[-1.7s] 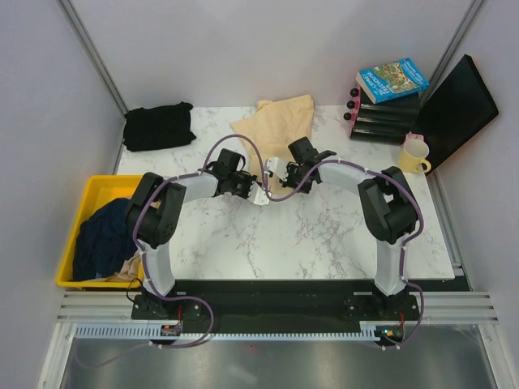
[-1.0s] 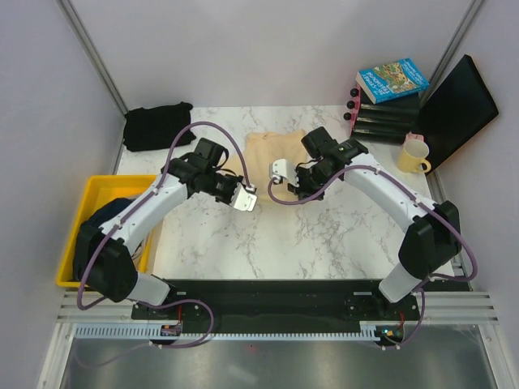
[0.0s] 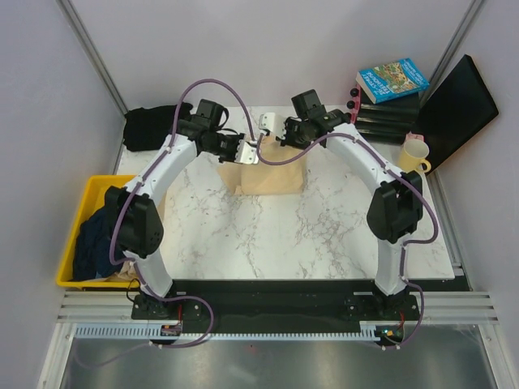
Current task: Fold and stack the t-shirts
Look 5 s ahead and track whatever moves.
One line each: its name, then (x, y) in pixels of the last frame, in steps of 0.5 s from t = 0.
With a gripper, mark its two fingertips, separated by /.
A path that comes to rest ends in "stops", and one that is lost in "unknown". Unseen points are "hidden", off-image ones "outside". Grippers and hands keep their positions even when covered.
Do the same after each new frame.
cream t-shirt: (269, 167) (271, 164) (270, 161) (269, 159) (269, 158) (269, 158) (269, 158) (272, 158) (276, 157) (280, 156) (281, 156)
robot's left gripper: (250, 157)/(250, 157) (257, 141)/(257, 141) (249, 133)/(249, 142) (252, 113)/(255, 137) (254, 121)/(257, 145) (246, 119)/(249, 144) (246, 115)/(249, 140) (247, 117)/(250, 141) (250, 119)/(253, 144) (250, 119)/(253, 144) (240, 125)/(245, 148)
robot's right gripper: (293, 142)/(293, 142) (301, 137)/(301, 137) (298, 138)/(303, 126) (299, 136)/(305, 125) (294, 144)/(307, 134) (291, 145)/(301, 140) (289, 147)/(295, 145) (291, 147)/(291, 147) (302, 141)/(302, 141) (309, 156)/(317, 149) (307, 130)/(319, 120)

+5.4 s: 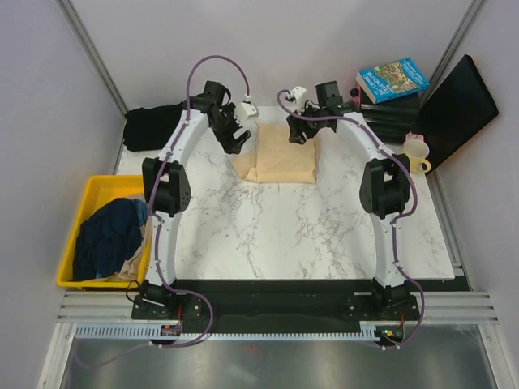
cream t-shirt: (281, 156) (281, 156) (281, 156) (282, 156) (284, 156) (285, 156) (291, 158) (291, 158) (270, 149) (243, 138) (213, 128)
robot's left gripper: (230, 135)/(240, 153) (225, 145)/(239, 149) (231, 159)/(244, 156) (236, 159)/(250, 158) (250, 158)/(264, 157) (262, 160)/(276, 159) (276, 167)/(276, 167) (275, 165)/(275, 165) (246, 150)/(246, 150) (228, 139)/(228, 139) (196, 125)/(196, 125)
robot's right gripper: (290, 141)/(298, 131) (285, 158)/(292, 149) (286, 159)/(293, 150) (287, 156)/(295, 147) (288, 155)/(295, 147) (289, 161)/(296, 153) (294, 155)/(302, 146) (305, 150)/(314, 140) (325, 143)/(337, 134) stops

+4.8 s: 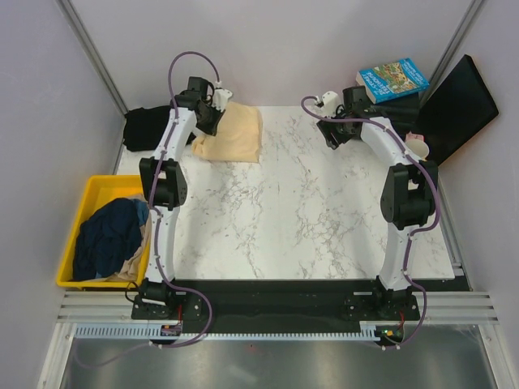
cream t-shirt: (232, 135) (200, 124) (182, 120) (162, 119) (149, 121) (149, 126) stops
robot's left gripper: (214, 133)/(214, 133) (182, 118)/(182, 118) (161, 111)/(161, 111) (145, 111)/(145, 111) (125, 114)/(125, 114) (132, 127)/(132, 127) (126, 121)/(135, 125) (116, 114)/(139, 124) (138, 91)/(161, 104) (139, 113)/(161, 124) (147, 127)/(168, 138)

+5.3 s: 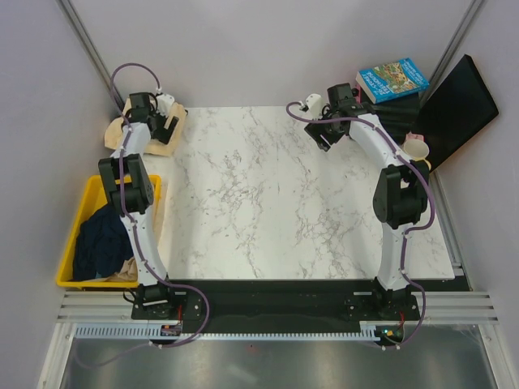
robot's left gripper: (147, 127)/(168, 137) (154, 88)/(179, 102) (181, 122)/(202, 133) (193, 124)/(213, 136) (197, 143)/(218, 156) (181, 150)/(203, 160) (183, 175)/(205, 181) (168, 183)/(192, 183) (171, 181)/(195, 182) (177, 186)/(201, 189) (176, 185)/(200, 189)
robot's right gripper: (320, 147)/(332, 134) (318, 141)/(335, 123) (323, 139)/(345, 123) (330, 137)/(355, 123) (326, 138)/(351, 127) (342, 156)/(370, 150) (347, 183)/(374, 180) (350, 184)/(377, 184) (348, 190)/(374, 187) (352, 183)/(378, 183) (352, 183)/(378, 184)

